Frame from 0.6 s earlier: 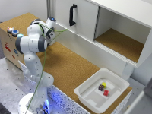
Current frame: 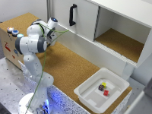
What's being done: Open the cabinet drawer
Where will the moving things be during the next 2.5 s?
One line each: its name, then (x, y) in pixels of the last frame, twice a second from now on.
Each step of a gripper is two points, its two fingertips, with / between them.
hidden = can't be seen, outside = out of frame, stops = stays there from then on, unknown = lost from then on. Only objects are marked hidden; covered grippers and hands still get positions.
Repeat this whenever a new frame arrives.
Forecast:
wooden drawer with black handle: (34, 41) (36, 43) (40, 46) (44, 48) (45, 49) (45, 49)
gripper: (47, 43)/(45, 42) (49, 45)/(48, 43) (53, 47)/(52, 46) (57, 50)/(56, 48) (59, 52)/(58, 50) (62, 53)/(58, 47)

